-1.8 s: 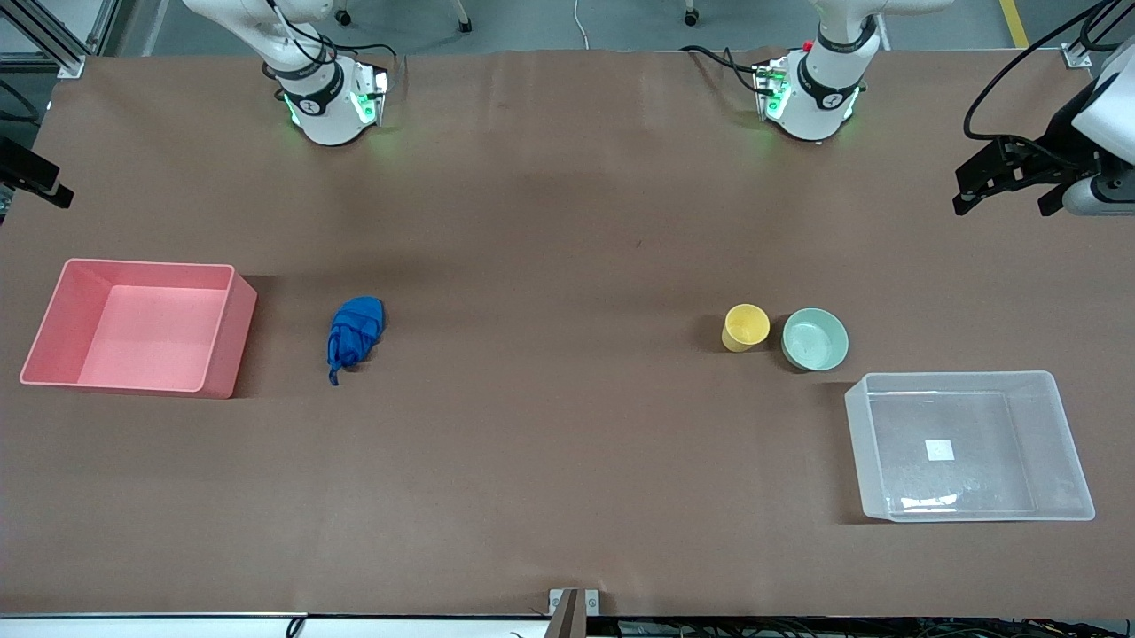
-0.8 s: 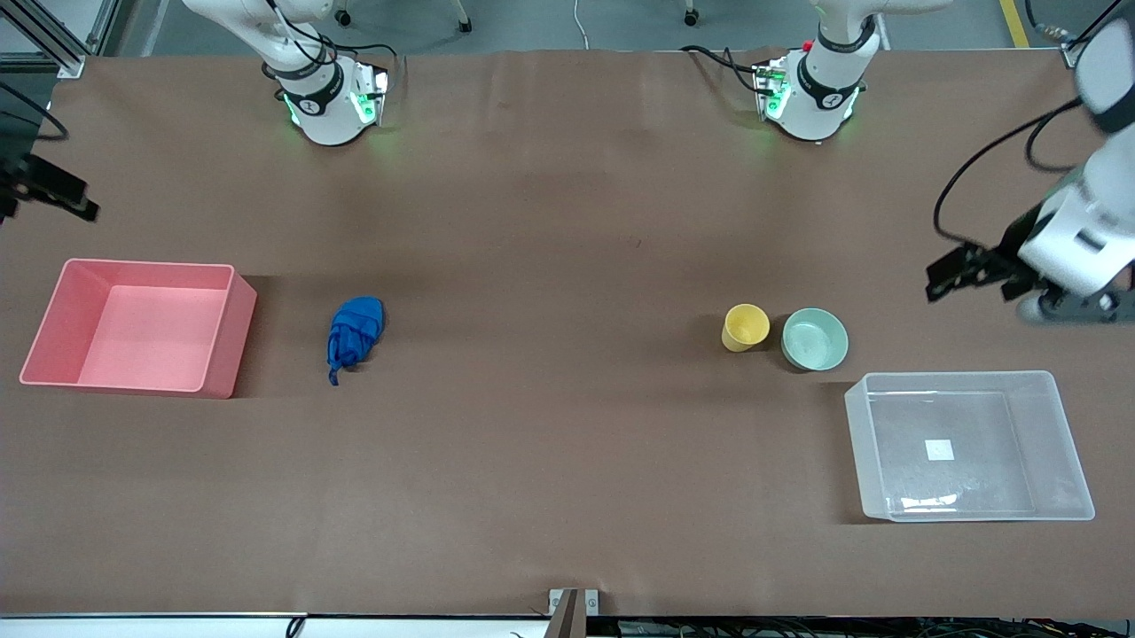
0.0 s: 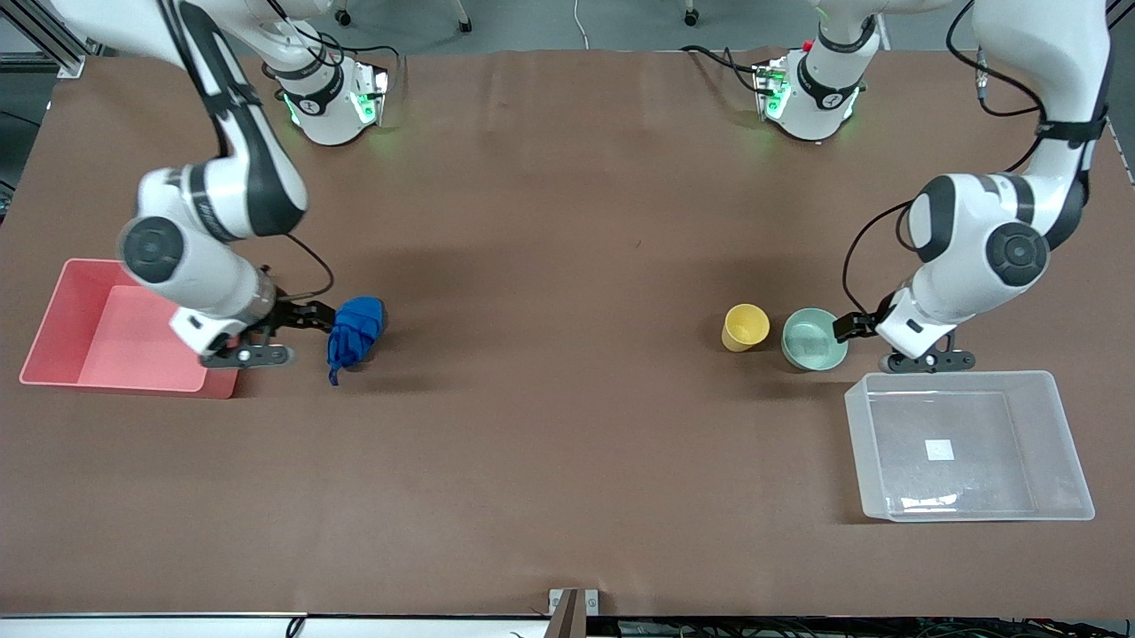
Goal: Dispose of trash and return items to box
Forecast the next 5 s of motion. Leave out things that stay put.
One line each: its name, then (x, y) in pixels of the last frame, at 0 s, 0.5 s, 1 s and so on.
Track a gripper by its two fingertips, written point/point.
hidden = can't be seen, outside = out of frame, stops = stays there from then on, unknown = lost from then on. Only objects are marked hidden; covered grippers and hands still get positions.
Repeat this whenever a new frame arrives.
crumpled blue cloth: (355, 335) (355, 335) (355, 335) (346, 333) (287, 311) (211, 301) (152, 315) (163, 339) (176, 347) stops
pale green bowl: (814, 339) (814, 339) (814, 339) (817, 341) (850, 346) (899, 372) (940, 419) (937, 440) (921, 445) (911, 439) (910, 438)
robot's left gripper: (840, 339)/(888, 337) (821, 349)/(866, 349) (820, 351)/(852, 351) (833, 351)/(836, 351) (876, 347)/(878, 347) (950, 374)/(952, 374) (982, 424)/(984, 425) (964, 448)/(965, 448) (947, 452)/(949, 452) (933, 440)/(937, 440) (962, 442)/(997, 443)
robot's right gripper: (274, 331)/(326, 327) (313, 341)/(359, 336) (334, 342)/(356, 341) (339, 342)/(345, 342) (274, 312)/(281, 312) (125, 296)/(134, 296) (84, 318)/(93, 317) (135, 340)/(152, 337) (109, 334)/(160, 329) (47, 271)/(106, 280) outside/(62, 210)

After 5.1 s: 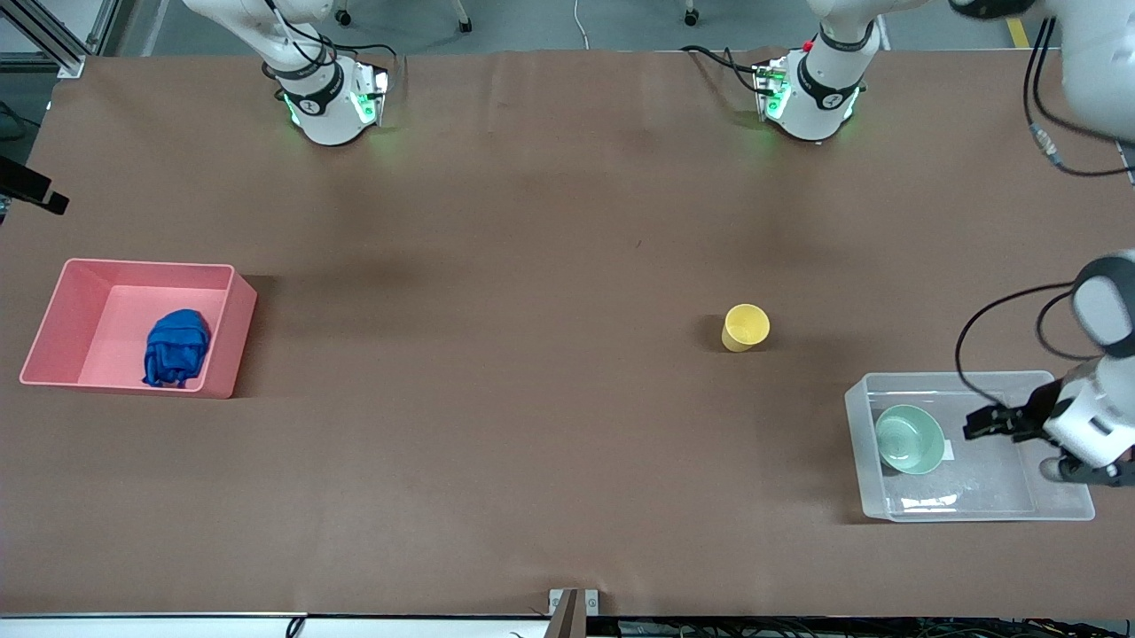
yellow cup: (745, 328) (745, 328) (745, 328) (745, 328) (745, 328) (740, 326) (783, 352) (890, 404) (922, 420) (926, 427) (925, 431)
robot's left gripper: (967, 433)/(1009, 436) (935, 336)/(992, 343) (833, 290)/(882, 300) (765, 303)/(807, 313) (742, 318)/(778, 327) (752, 332)/(757, 333) (797, 360)/(799, 360) (908, 414)/(910, 414) (958, 434)/(960, 435) (941, 437)/(943, 438) (945, 444)/(960, 447)
robot's right gripper: outside/(64, 207) outside/(58, 203) outside/(41, 212) stops

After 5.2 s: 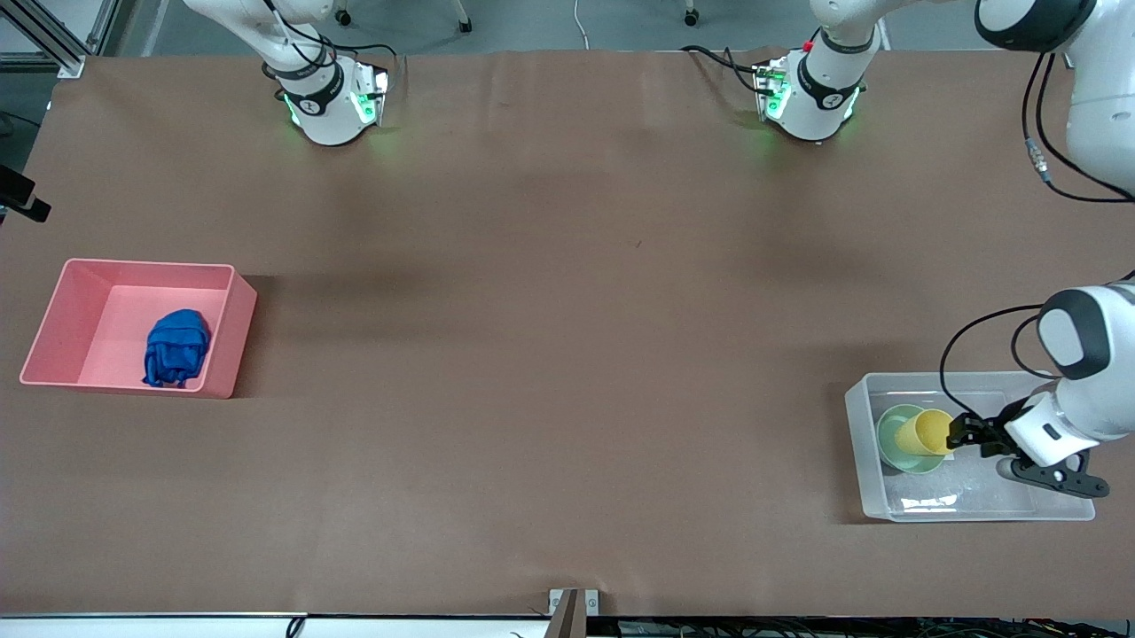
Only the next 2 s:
robot's left gripper: (950, 444)/(980, 452) (953, 411)/(1015, 425) (961, 361)/(1031, 375) (975, 297)/(1053, 310) (982, 249)/(1063, 261)

